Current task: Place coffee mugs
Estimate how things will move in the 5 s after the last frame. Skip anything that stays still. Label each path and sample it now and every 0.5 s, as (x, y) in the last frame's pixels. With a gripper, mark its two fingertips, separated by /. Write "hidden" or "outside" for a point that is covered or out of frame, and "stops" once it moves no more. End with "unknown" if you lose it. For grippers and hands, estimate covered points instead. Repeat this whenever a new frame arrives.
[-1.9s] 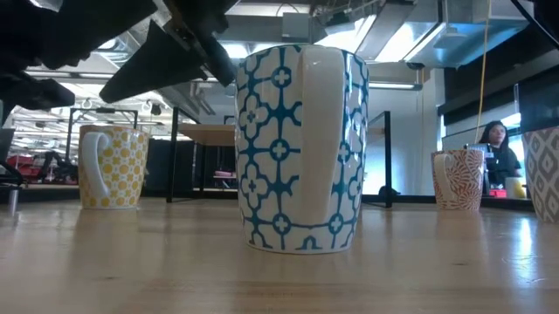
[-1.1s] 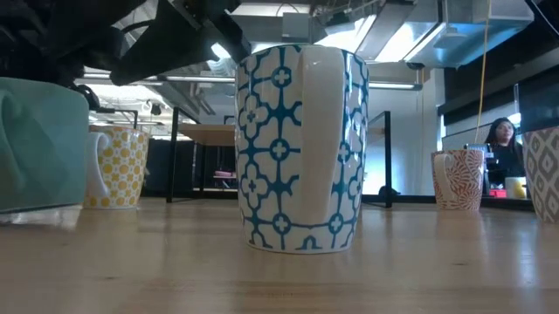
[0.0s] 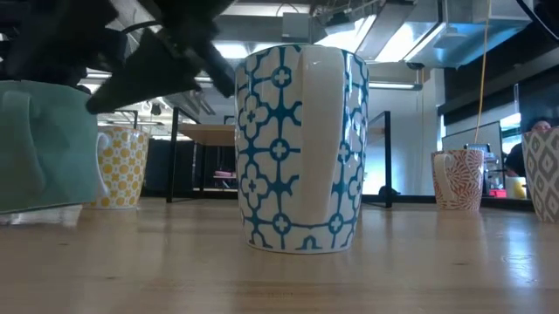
teal green mug: (40, 146) (40, 143) (38, 140) (38, 139) (45, 143) (51, 147) (56, 129) (60, 78) (68, 33) (86, 24) (115, 19)
robot's left gripper: (63, 151)/(62, 150) (66, 148)/(64, 147) (69, 146)/(67, 145) (72, 145)/(70, 144) (79, 141)/(77, 139) (79, 140)/(74, 138) (66, 115)/(49, 105) (66, 42)/(50, 24) (70, 13)/outside outside outside
robot's right gripper: (12, 75)/(88, 107) outside/(46, 118) outside/(15, 110) outside/(10, 124) outside outside outside outside outside outside outside

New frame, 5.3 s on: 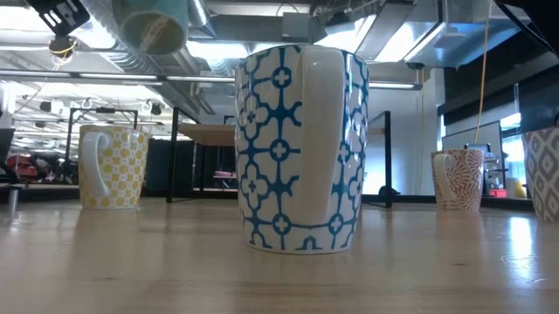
teal green mug: (149, 10) (171, 18) (193, 25) (204, 31) (207, 37) (212, 51) (206, 66) (202, 78) (200, 81) (209, 81) (221, 94)
robot's left gripper: outside outside (82, 0)/outside (82, 0)/outside (85, 2)/outside (89, 4)/outside (94, 8)/outside (98, 9)/outside (113, 12)/outside (120, 12)/outside (126, 11)/outside
robot's right gripper: outside outside outside outside/(157, 0) (162, 8)/(163, 9) (174, 24)/(175, 25) (170, 38)/(171, 38) (172, 55)/(172, 56) (170, 54)/(170, 54) (183, 46)/(183, 46) (196, 66)/(196, 67)

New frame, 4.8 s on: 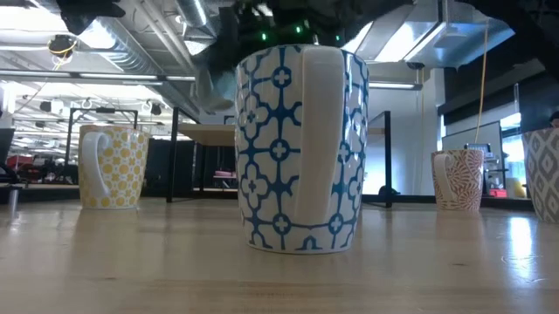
teal green mug: (217, 88) (228, 103) (227, 103) stops
robot's left gripper: (125, 12)/(121, 0) (128, 10)/outside (129, 10)/outside (129, 10)/outside (128, 11)/outside (128, 10)/outside (128, 10)/outside (137, 11)/(134, 0) (179, 18)/(182, 11) (209, 42)/(215, 34) (208, 70)/(215, 64)
robot's right gripper: (191, 52)/(192, 53) (200, 80)/(201, 80) (200, 87)/(202, 89) (204, 97)/(211, 101) (213, 87)/(220, 93) (215, 80)/(223, 86) (227, 84)/(234, 90) (233, 52)/(239, 61) outside/(285, 6) outside outside/(324, 0)

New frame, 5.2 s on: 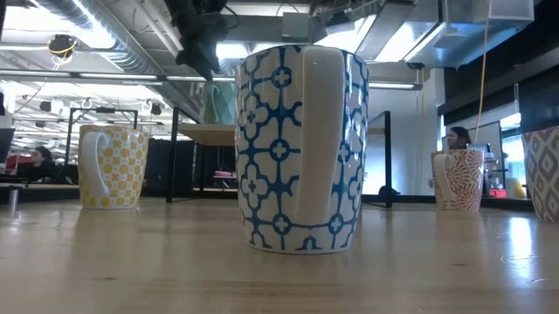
robot's left gripper: (211, 79)/(218, 72) (217, 96)/(224, 92) (218, 96)/(224, 92) (221, 71)/(227, 67) (216, 90)/(222, 86) (214, 106)/(219, 102) (220, 105)/(221, 105) (221, 104)/(222, 104) (214, 101)/(216, 101) (213, 106)/(215, 105) (212, 109)/(214, 109)
robot's right gripper: outside/(324, 1) outside/(324, 2) outside/(324, 2) outside/(324, 2) outside/(324, 2) outside/(324, 2) outside/(323, 1) outside/(323, 2) outside/(326, 7) stops

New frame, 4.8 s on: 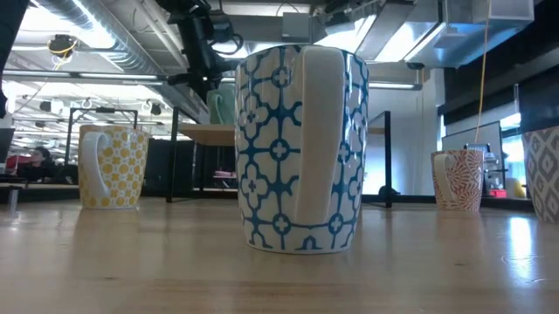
robot's left gripper: (212, 106)/(214, 106) (215, 109)/(217, 108) (215, 108)/(221, 107) (225, 71)/(231, 68) (258, 36)/(261, 31) (214, 66)/(221, 63) (216, 88)/(223, 86) (216, 97)/(223, 96) (220, 96)/(227, 94) (222, 49)/(227, 46) (211, 37)/(213, 30)
robot's right gripper: (327, 2)/(327, 11) (327, 3)/(328, 12) (328, 3)/(328, 12) (328, 4)/(328, 12) outside outside/(327, 4) (331, 1)/(329, 12) (331, 1)/(329, 12) (331, 1)/(329, 13) outside/(328, 10) outside

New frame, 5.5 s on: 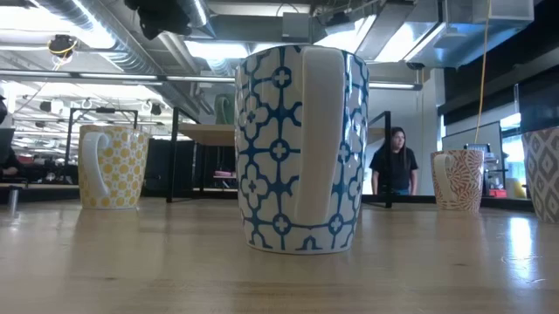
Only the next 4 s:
red and white patterned mug: (458, 180) (458, 180) (458, 180) (458, 180) (458, 180) (458, 180) (463, 180) (452, 164) (425, 131)
robot's left gripper: (190, 33)/(189, 25) (177, 59)/(175, 51) (177, 61)/(175, 53) stops
robot's right gripper: outside outside (394, 46)/(402, 55) (421, 86)/(432, 91) (453, 141)/(464, 141) (458, 162)/(459, 160) (461, 173)/(461, 173) (451, 157)/(451, 157) (440, 120)/(440, 120)

